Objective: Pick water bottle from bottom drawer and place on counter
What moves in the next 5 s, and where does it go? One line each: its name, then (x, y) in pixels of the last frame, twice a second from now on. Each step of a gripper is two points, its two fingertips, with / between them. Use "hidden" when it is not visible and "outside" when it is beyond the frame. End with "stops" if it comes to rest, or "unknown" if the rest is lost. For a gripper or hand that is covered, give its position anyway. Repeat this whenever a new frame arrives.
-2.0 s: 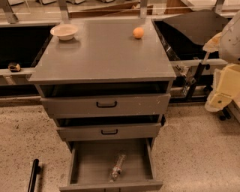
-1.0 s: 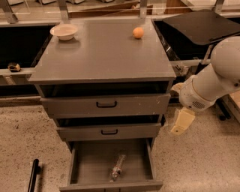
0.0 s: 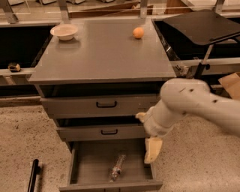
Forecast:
robot gripper: (136, 116)/(146, 163) (132, 125)/(145, 171) (121, 134)/(138, 177) (108, 143)/(129, 183) (101, 146)/(122, 184) (104, 151)/(126, 185) (107, 156)/(131, 184) (108, 156)/(132, 183) (108, 156)/(131, 181) (108, 154)/(131, 178) (108, 152)/(131, 175)

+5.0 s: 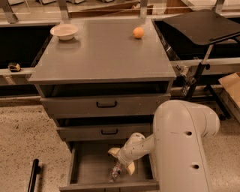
clear plastic water bottle: (118, 167) (118, 167) (118, 167) (118, 167) (118, 167) (117, 167) (115, 167) (119, 167) (122, 165) (126, 163) (134, 161)
robot gripper: (108, 152)/(131, 175) (105, 155)/(127, 178) (105, 158)/(127, 178) (106, 159)/(127, 175) (109, 162)/(124, 173) (111, 164)/(121, 173) (109, 164)/(118, 174) (115, 162)/(123, 173) (118, 161)/(126, 171) (122, 158)/(129, 168) (129, 156)/(134, 165)

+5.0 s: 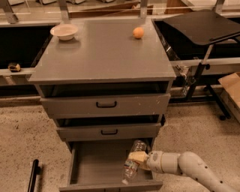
clear plastic water bottle: (134, 161) (140, 163) (144, 162) (152, 144) (160, 119) (171, 99) (187, 89) (176, 80) (161, 73) (143, 66) (121, 58)
robot gripper: (129, 156)/(134, 165) (134, 159)/(139, 166) (138, 157)/(144, 164) (144, 141)/(149, 147) (150, 117)/(156, 123) (160, 96)/(170, 104) (177, 85)/(195, 96) (166, 77)/(183, 88) (151, 70)/(168, 80) (134, 63)/(151, 73) (113, 56)/(129, 64)

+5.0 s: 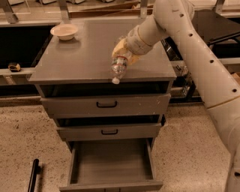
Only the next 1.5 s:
clear plastic water bottle: (121, 58) (117, 54) (118, 54) (121, 54)
robot gripper: (113, 56)/(129, 64) (107, 53)/(123, 60) (100, 47)/(128, 61) (95, 42)/(134, 63)

